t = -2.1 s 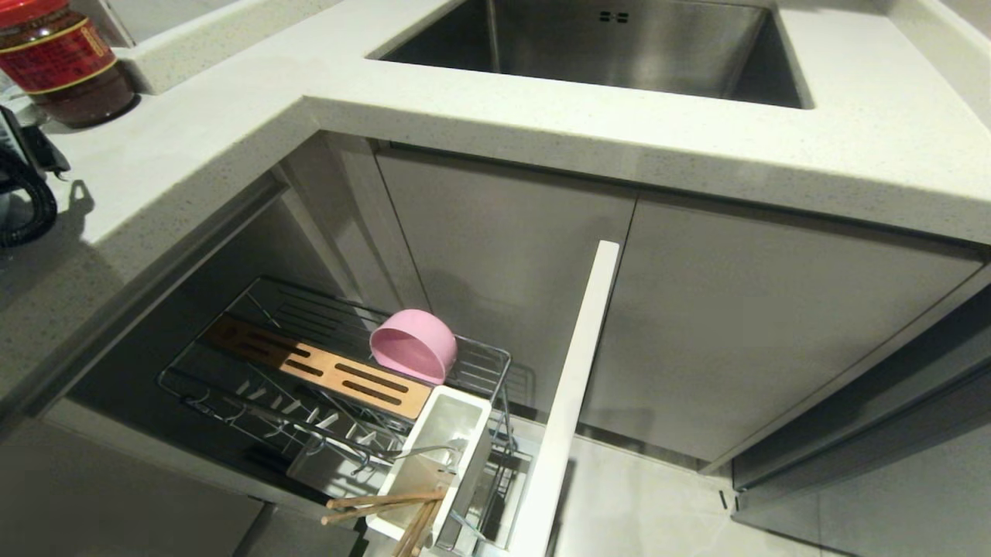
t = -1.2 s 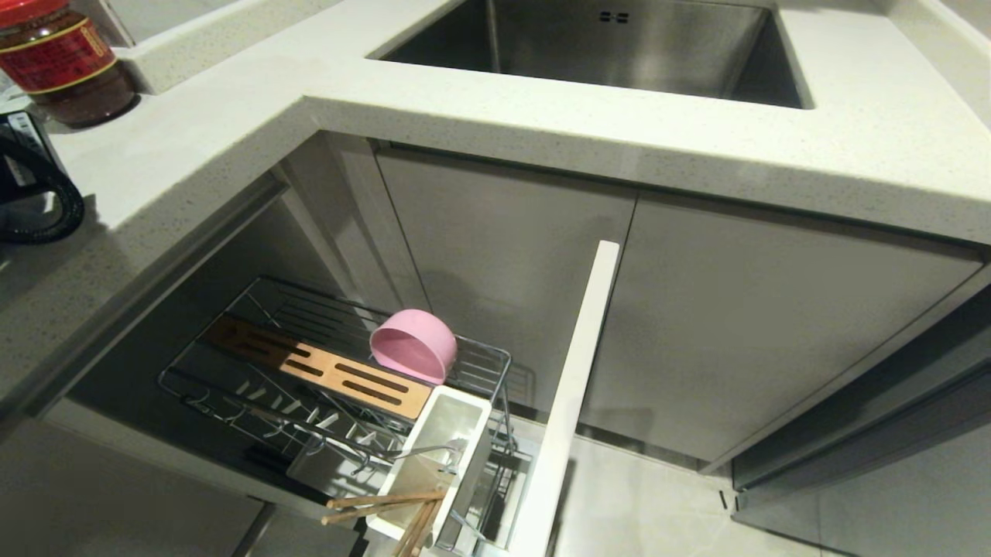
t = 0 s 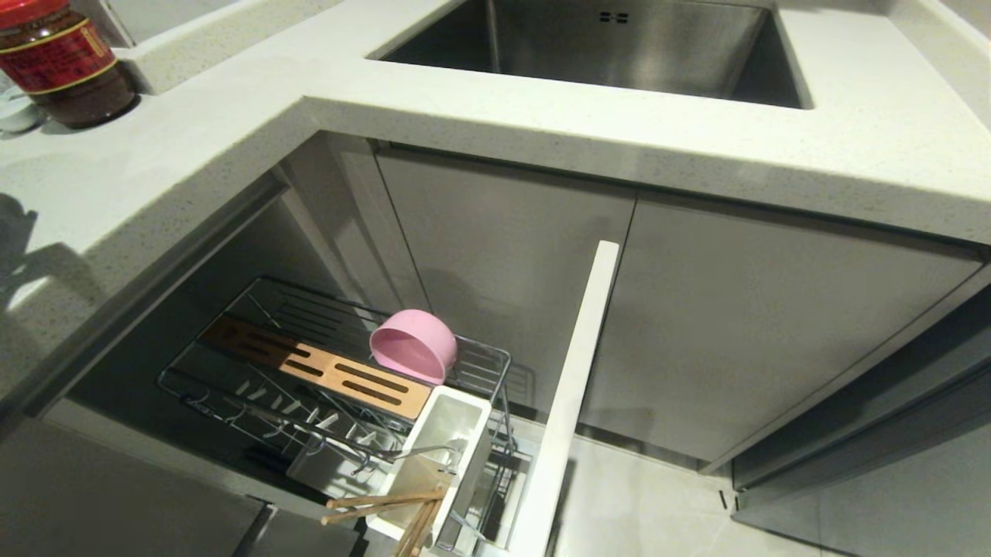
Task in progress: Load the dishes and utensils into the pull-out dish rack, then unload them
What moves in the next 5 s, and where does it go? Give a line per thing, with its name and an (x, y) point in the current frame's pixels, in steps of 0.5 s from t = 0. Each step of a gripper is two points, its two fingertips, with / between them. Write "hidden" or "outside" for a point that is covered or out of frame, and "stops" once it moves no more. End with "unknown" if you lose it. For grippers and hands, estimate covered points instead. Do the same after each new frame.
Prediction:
blue plate: hidden hidden (51, 94) (126, 106) (208, 160) (245, 224) (282, 288) (308, 332) (324, 362) (337, 389) (328, 398)
robot's left gripper: outside outside outside outside outside (186, 109)/(187, 105) (239, 179)/(239, 176) (254, 225)/(255, 222) (278, 261)/(279, 258) (294, 327)/(295, 325) (289, 345)/(290, 343)

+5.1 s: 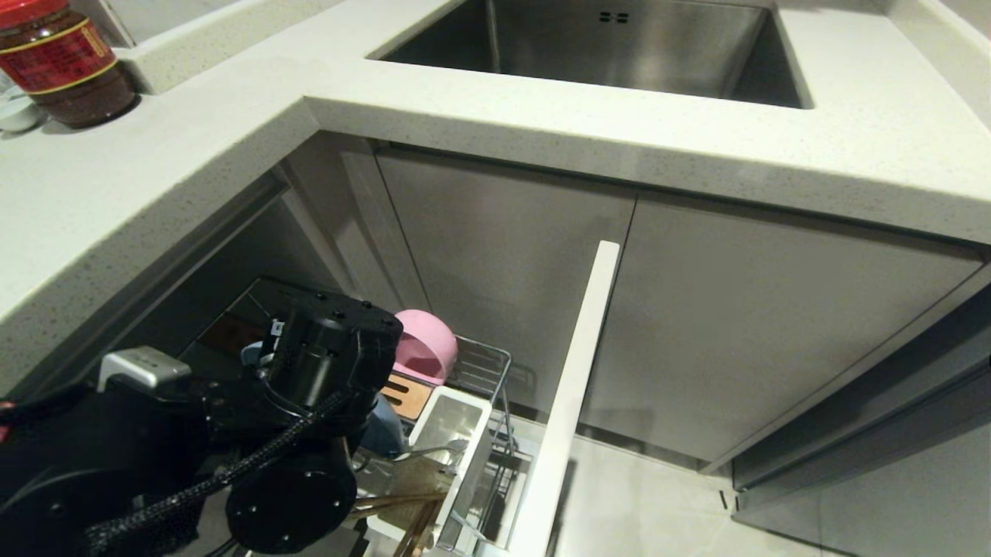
robot's left gripper: (289, 346)/(289, 344) (291, 355)/(292, 353) (293, 366)/(294, 364) (279, 391)/(304, 336) (251, 398)/(295, 314) (216, 320)/(221, 310) (135, 164)/(135, 161) outside outside outside outside

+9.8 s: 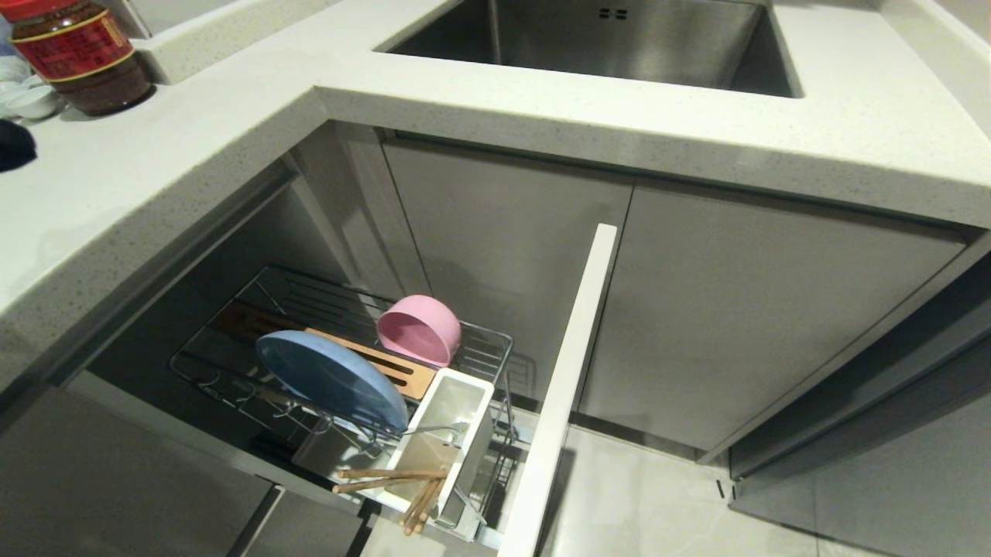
blue plate: (331, 381) (331, 381) (331, 381) (331, 381) (331, 381) (331, 381) (331, 381) (331, 381) (331, 381) (326, 378) (300, 352)
robot's left gripper: (25, 151)/(25, 149) (224, 264)/(226, 263) (300, 332)/(301, 331) (309, 366)/(327, 358) (283, 385)/(358, 347) (301, 383)/(383, 334) (300, 380)/(381, 330) (299, 384)/(383, 335) (324, 366)/(357, 346) (339, 355)/(350, 348) (321, 321)/(331, 315)

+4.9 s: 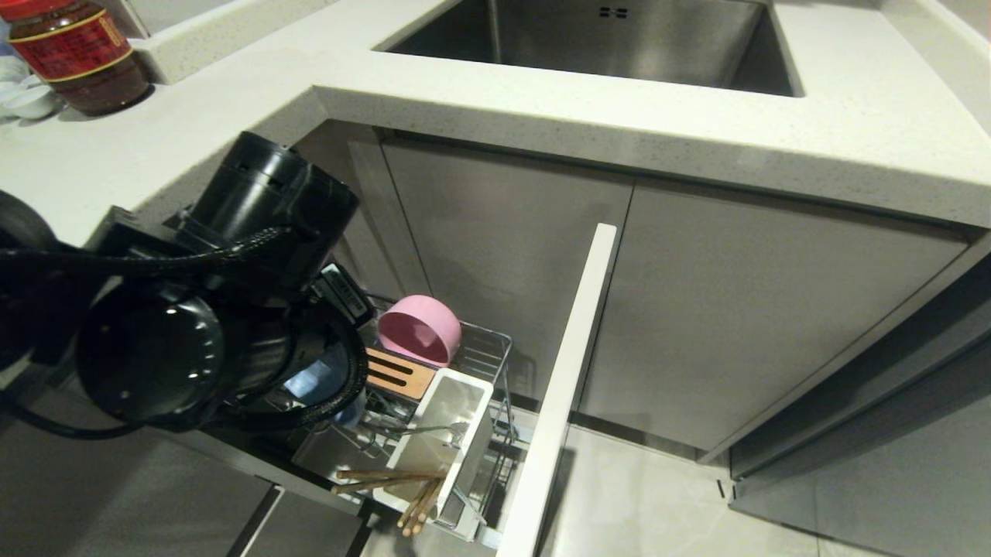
blue plate: (302, 357) (283, 313) (155, 244) (29, 125) (3, 147) hidden hidden hidden hidden hidden hidden
robot's left gripper: (325, 328)/(334, 322) (313, 300)/(323, 293) (110, 207)/(114, 196) outside outside outside outside outside outside outside outside

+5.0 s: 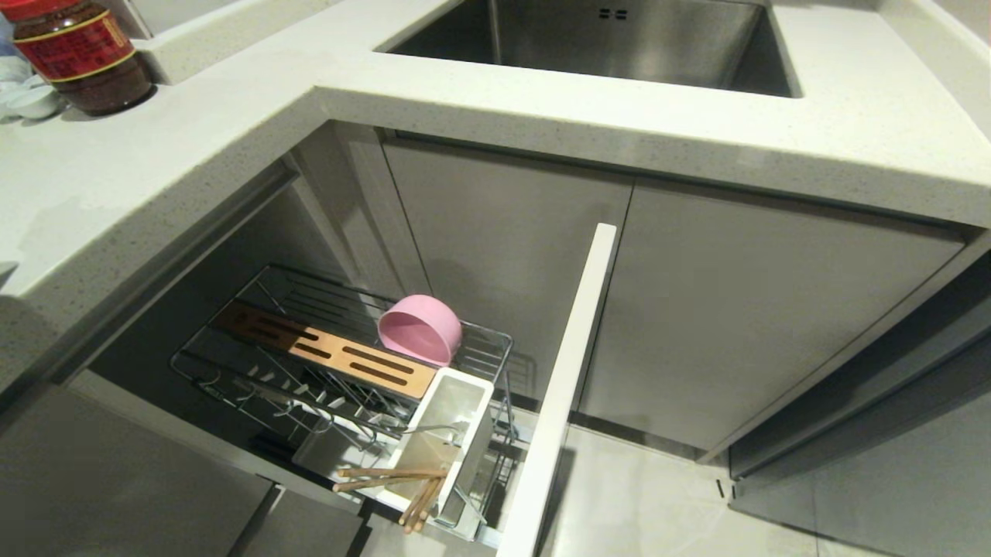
pink bowl: (420, 331) (420, 331) (420, 331) (420, 331) (420, 331) (420, 331) (420, 331) (420, 331) (420, 331) (421, 330) (403, 303)
robot's left gripper: outside outside outside (84, 180)/(84, 178) (298, 280)/(299, 279) (377, 344)/(382, 341) (384, 364)/(429, 334) (398, 349)/(449, 308) (410, 328)/(462, 289) (418, 320)/(453, 294) (437, 306)/(438, 305)

